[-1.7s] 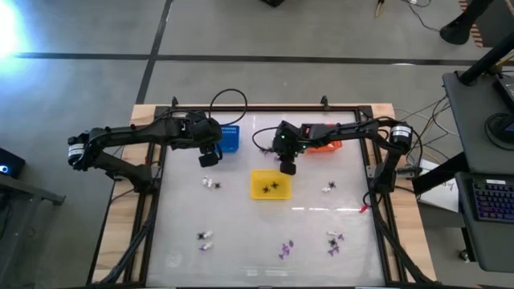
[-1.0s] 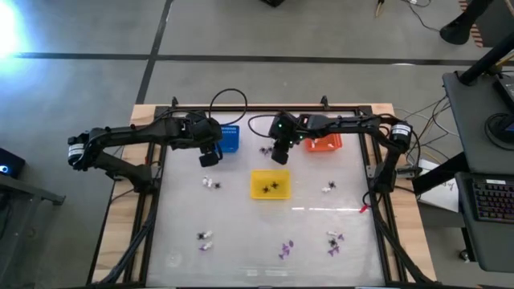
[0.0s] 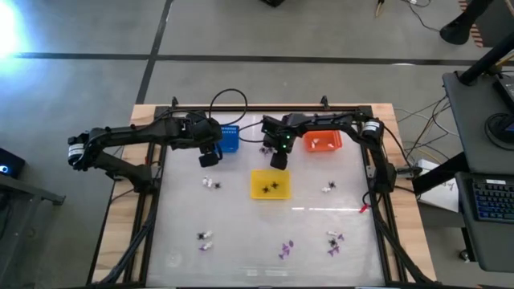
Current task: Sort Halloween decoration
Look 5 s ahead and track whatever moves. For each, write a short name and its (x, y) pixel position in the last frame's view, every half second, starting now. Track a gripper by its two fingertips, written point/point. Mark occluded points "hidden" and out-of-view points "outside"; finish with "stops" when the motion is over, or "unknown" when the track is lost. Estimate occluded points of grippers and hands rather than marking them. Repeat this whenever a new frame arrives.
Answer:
robot's left gripper: (213, 136)/(214, 141) (213, 135)/(214, 141) (213, 135)/(214, 141) (212, 136)/(213, 141) (201, 129)/(203, 134) (194, 125)/(197, 130) (194, 125)/(197, 130) (194, 125)/(197, 130) (194, 124)/(198, 130) (199, 134)/(201, 141) (206, 157)/(206, 164)
robot's right gripper: (276, 162)/(278, 157) (276, 159)/(276, 156) (275, 154)/(275, 154) (261, 143)/(261, 143) (246, 132)/(246, 132) (238, 126)/(238, 126) (234, 135)/(234, 135) (232, 134)/(232, 134) (232, 134)/(233, 131) (251, 128)/(252, 124) (270, 134)/(272, 131)

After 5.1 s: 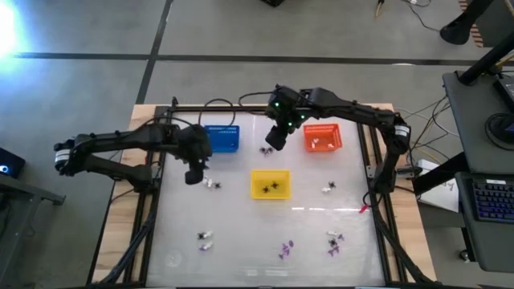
black toy spider: (217, 185) (217, 185) (217, 185) hidden hidden hidden (221, 187) (230, 183) (243, 177) (251, 177) (257, 179)
robot's left gripper: (208, 162)/(209, 168) (210, 172)/(210, 178) (215, 181)/(215, 186) (218, 183)/(218, 189) (217, 186)/(217, 186) (218, 187)/(218, 187) (220, 187)/(220, 187) (232, 181)/(232, 181) (246, 174)/(246, 174) (251, 175)/(251, 175) (257, 177)/(257, 177)
robot's right gripper: (271, 138)/(273, 135) (272, 158)/(274, 154) (272, 165)/(274, 161) (272, 165)/(274, 161) (273, 165)/(275, 161) (275, 165)/(277, 161) (277, 163)/(279, 159) (277, 163)/(279, 159) (284, 164)/(286, 160) (297, 152)/(300, 148) (300, 148)/(303, 145)

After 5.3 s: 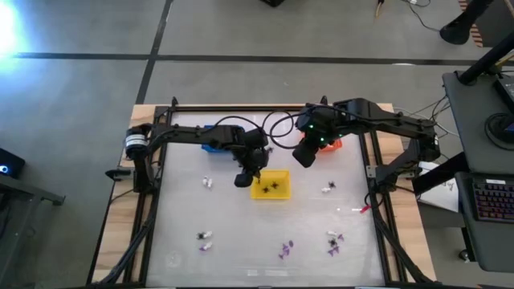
robot's left gripper: (259, 176)/(259, 177) (252, 169)/(251, 173) (243, 161)/(241, 165) (225, 149)/(224, 153) (219, 143)/(218, 148) (216, 141)/(215, 146) stops
robot's right gripper: (299, 149)/(302, 145) (315, 155)/(317, 151) (324, 166)/(326, 162) (316, 168)/(319, 164) (291, 158)/(296, 150) (279, 145)/(283, 137) (275, 141)/(279, 134) (275, 144)/(278, 138) (277, 141)/(277, 141) (282, 136)/(282, 136) (301, 129)/(301, 129)

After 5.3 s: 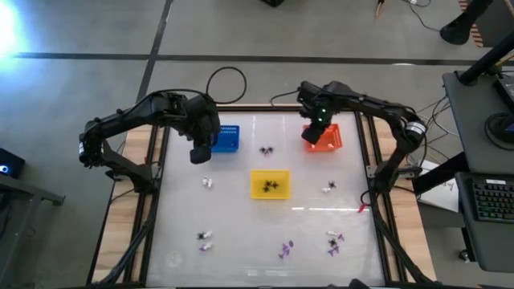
robot's left gripper: (211, 140)/(212, 144) (211, 140)/(212, 144) (209, 141)/(210, 145) (199, 147)/(200, 151) (188, 167)/(189, 173) (191, 189)/(192, 195) (198, 210)/(199, 216) (200, 222)/(201, 228) (199, 230)/(199, 237) (201, 234)/(201, 241) (200, 237)/(200, 237)
robot's right gripper: (316, 132)/(316, 132) (323, 137)/(324, 137) (323, 134)/(323, 134) (309, 123)/(310, 123) (306, 115)/(306, 115) (303, 120)/(303, 120) (301, 137)/(301, 137) (300, 150)/(300, 150) (299, 157)/(299, 156) (299, 160)/(299, 160) (299, 162)/(299, 162)

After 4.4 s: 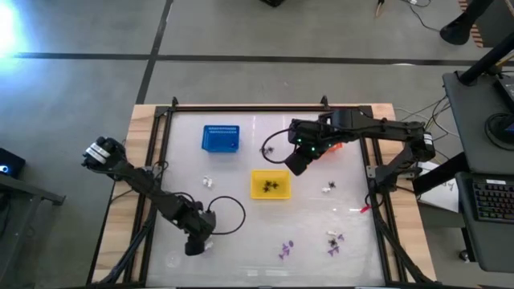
black toy spider: hidden hidden hidden hidden hidden hidden (238, 187) (251, 175) (261, 175) (263, 182) (260, 182)
robot's left gripper: (201, 234)/(201, 241) (200, 236)/(200, 238) (198, 237)/(198, 237) (193, 232)/(193, 232) (199, 229)/(199, 229) (222, 206)/(222, 206) (240, 186)/(240, 186) (251, 171)/(251, 171) (263, 175)/(263, 175) (264, 185)/(264, 185) (260, 183)/(260, 184)
robot's right gripper: (299, 159)/(299, 159) (299, 162)/(299, 162) (299, 163)/(299, 163) (299, 162)/(299, 161) (299, 160)/(300, 160) (299, 159)/(300, 158) (301, 152)/(301, 151) (302, 144)/(302, 144) (303, 139)/(303, 139) stops

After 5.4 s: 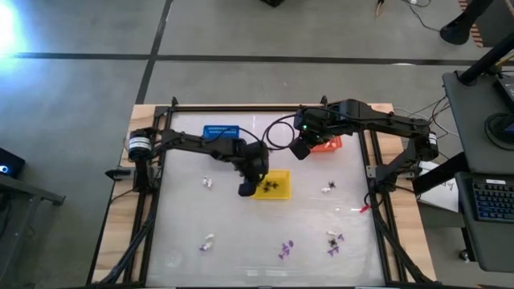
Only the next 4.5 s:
robot's left gripper: (259, 181)/(259, 186) (247, 169)/(246, 175) (223, 155)/(223, 162) (212, 145)/(213, 151) (216, 149)/(217, 155) (216, 149)/(216, 155) (215, 149)/(216, 155) stops
robot's right gripper: (304, 140)/(304, 140) (318, 149)/(318, 149) (315, 153)/(315, 153) (313, 151)/(313, 151) (313, 149)/(313, 148) (312, 147)/(312, 147) (306, 149)/(312, 143) (290, 144)/(295, 138) (302, 150)/(305, 144) (318, 164)/(320, 158)

